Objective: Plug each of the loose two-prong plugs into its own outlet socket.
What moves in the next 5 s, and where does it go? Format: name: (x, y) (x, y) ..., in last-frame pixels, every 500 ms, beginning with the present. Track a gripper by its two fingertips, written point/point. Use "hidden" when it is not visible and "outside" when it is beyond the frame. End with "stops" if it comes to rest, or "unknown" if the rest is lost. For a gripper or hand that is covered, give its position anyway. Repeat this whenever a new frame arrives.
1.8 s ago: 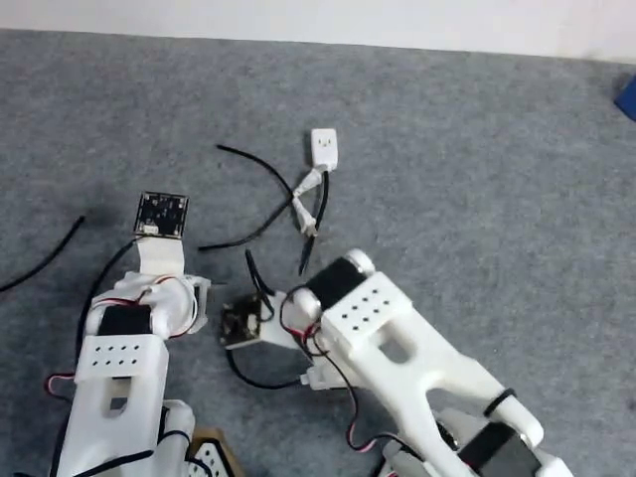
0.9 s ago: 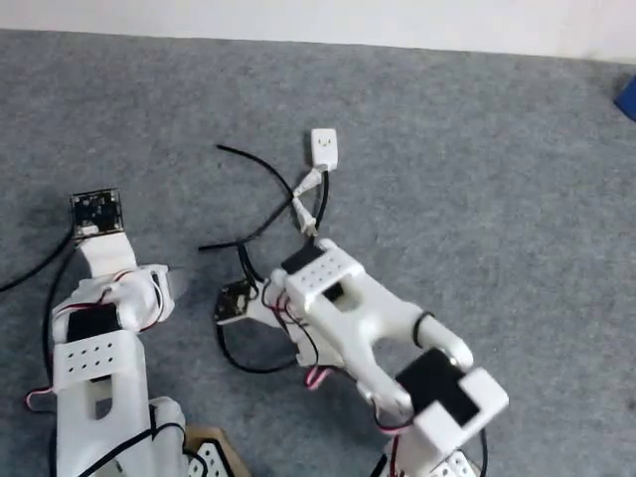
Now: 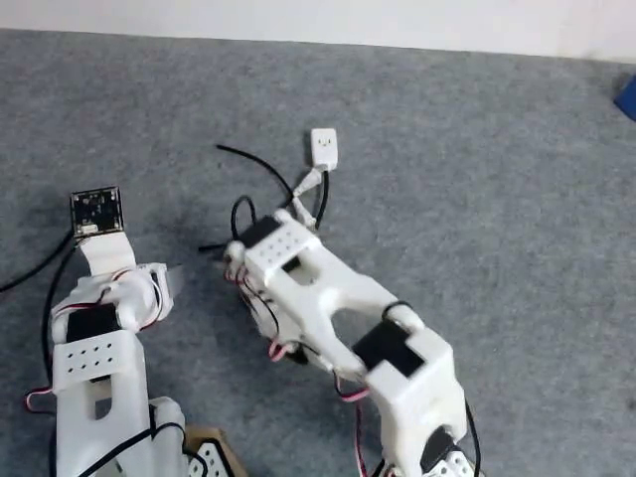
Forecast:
white outlet socket with black cord: hidden (227, 311) (229, 333) (243, 323) (241, 341) (241, 337) (241, 333) hidden (243, 318) (246, 322) (246, 323)
left gripper: (181, 265)/(134, 278) (102, 270)/(68, 298) (113, 289)/(78, 312) (134, 287)/(99, 302) (135, 288)/(99, 302) (135, 288)/(99, 302) (143, 287)/(104, 301) (143, 287)/(104, 301) (143, 287)/(104, 301) (143, 287)/(104, 301) (155, 283)/(115, 294)
right gripper: (301, 362)/(303, 324) (231, 343)/(235, 308) (238, 370)/(240, 331) (258, 350)/(260, 305) (256, 352)/(258, 312) (278, 314)/(282, 277) (260, 338)/(264, 300) (259, 358)/(263, 317) (270, 336)/(274, 299) (262, 314)/(266, 279) (282, 285)/(288, 254)

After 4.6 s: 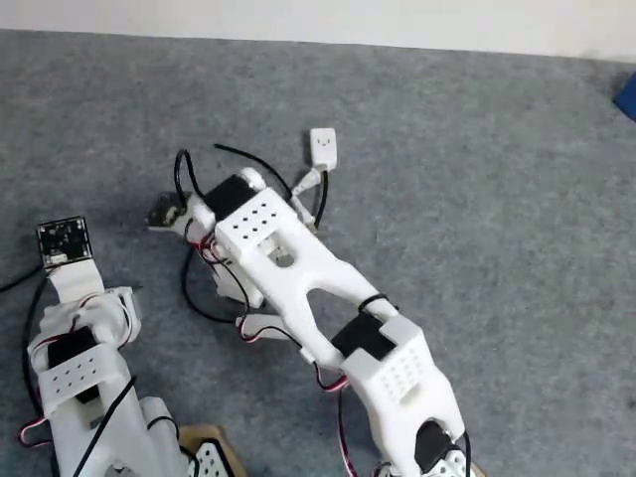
white outlet socket with black cord: (246, 323) (245, 323) hidden hidden hidden hidden hidden (248, 294) (248, 299) (248, 301) (254, 333)
left gripper: (143, 287)/(104, 301) (158, 282)/(117, 292) (197, 324)/(166, 312) (237, 365)/(215, 332) (256, 360)/(234, 322) (262, 342)/(239, 304) (257, 323)/(233, 288) (252, 304)/(227, 271) (250, 295)/(225, 261) (248, 308)/(225, 275) (287, 354)/(268, 316)
right gripper: (259, 310)/(263, 275) (287, 278)/(294, 248) (332, 294)/(333, 280) (377, 311)/(372, 313) (387, 323)/(380, 328) (388, 330)/(381, 334) stops

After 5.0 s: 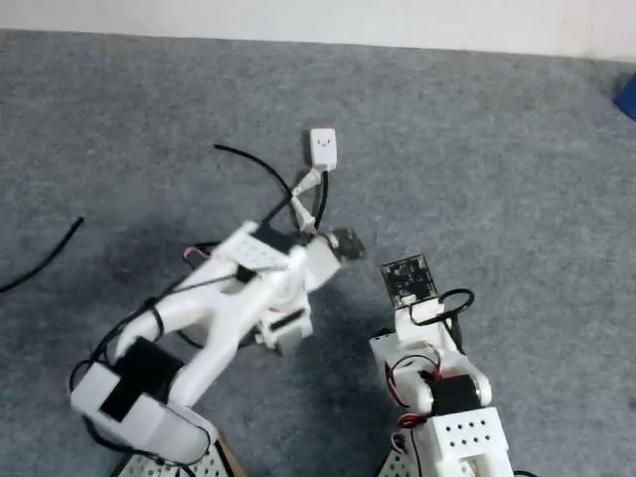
white outlet socket with black cord: (254, 333) (260, 317) (262, 311) (230, 318) (197, 328) (179, 337) (176, 339) (180, 332) (186, 318) (189, 316) (192, 321)
left gripper: (287, 354)/(268, 316) (267, 313)/(248, 282) (217, 299)/(200, 274) (140, 318)/(129, 304) (124, 314)/(111, 299) (152, 288)/(129, 261) (170, 347)/(147, 313) (181, 354)/(160, 320) (183, 320)/(164, 289) (199, 297)/(180, 273) (211, 309)/(191, 283)

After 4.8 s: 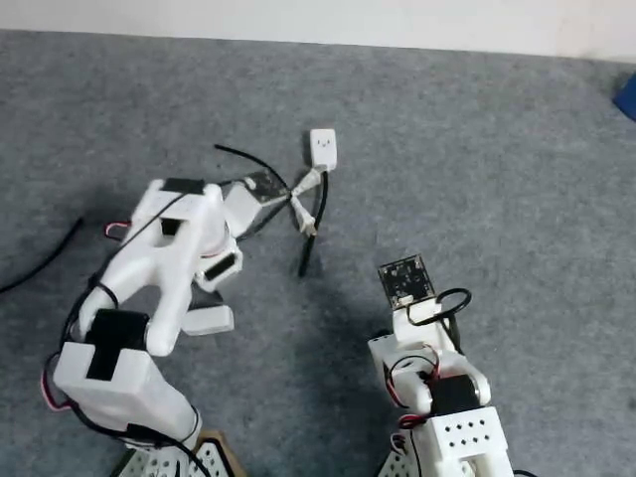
white outlet socket with black cord: (192, 321) (192, 321) (192, 321) (196, 313) (203, 293) (206, 272) (190, 247) (239, 305) (273, 358) (260, 371) (252, 379)
left gripper: (221, 300)/(201, 275) (198, 323)/(176, 295) (187, 340)/(165, 309) (197, 336)/(178, 306) (208, 309)/(193, 282) (218, 273)/(202, 251) (201, 256)/(185, 232) (246, 319)/(237, 292) (276, 366)/(272, 337) (259, 363)/(253, 329) (251, 368)/(245, 331)
right gripper: (386, 329)/(379, 333) (386, 329)/(379, 333) (386, 329)/(379, 333) (386, 329)/(379, 333) (386, 329)/(379, 333) (386, 329)/(379, 333) (386, 329)/(379, 333) (386, 329)/(379, 333) (393, 323)/(386, 327) (411, 308)/(404, 312) (427, 296)/(426, 299)

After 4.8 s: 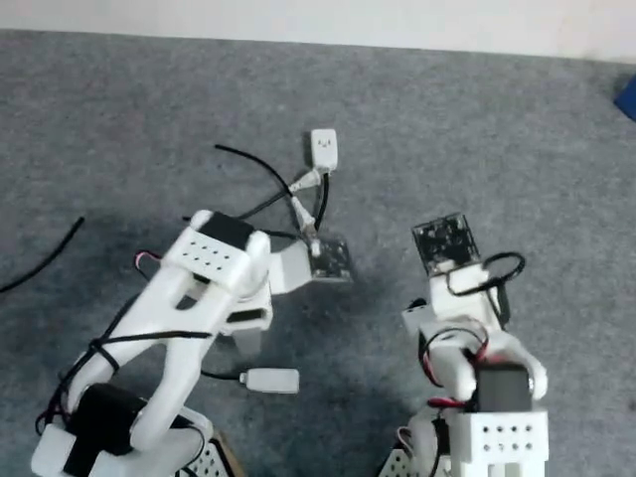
left gripper: (248, 362)/(242, 324) (255, 377)/(249, 342) (262, 392)/(255, 361) (263, 380)/(256, 352) (255, 349)/(245, 322) (245, 313)/(230, 286) (235, 277)/(216, 249) (227, 274)/(213, 255) (220, 271)/(210, 261) (213, 268)/(207, 266) (197, 273)/(191, 271)
right gripper: (421, 299)/(414, 303) (434, 291)/(444, 294) (447, 282)/(473, 284) (442, 282)/(469, 283) (438, 285)/(465, 284) (435, 287)/(462, 287) (431, 290)/(458, 289) (431, 295)/(447, 295) (430, 300)/(435, 302) (429, 305)/(423, 308) (420, 297)/(413, 301)

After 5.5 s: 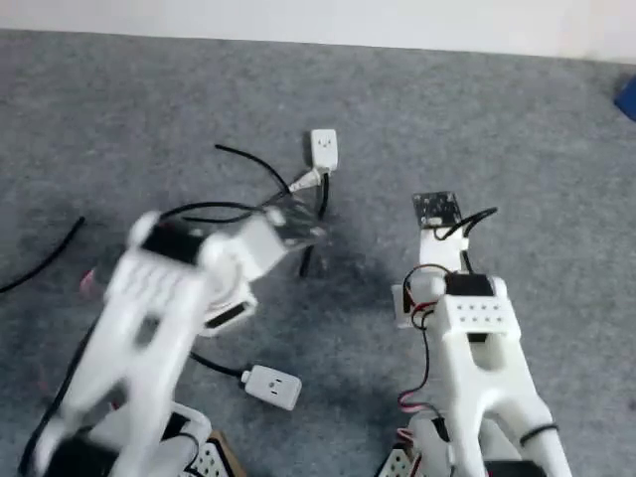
white outlet socket with black cord: (256, 381) (256, 381) (269, 367) (282, 353) (295, 340) (279, 336) (262, 333) (245, 329) (228, 353) (227, 355) hidden
left gripper: (232, 326)/(212, 292) (231, 414)/(233, 370) (244, 398)/(243, 358) (258, 381)/(254, 346) (271, 365)/(265, 334) (254, 355)/(250, 328) (238, 346)/(236, 323) (221, 336)/(221, 317) (200, 333)/(199, 309) (205, 377)/(209, 336) (237, 367)/(234, 328)
right gripper: (405, 308)/(431, 305) (441, 302)/(466, 306) (443, 301)/(468, 305) (445, 299)/(470, 304) (447, 298)/(472, 303) (446, 298)/(471, 303) (445, 298)/(469, 302) stops

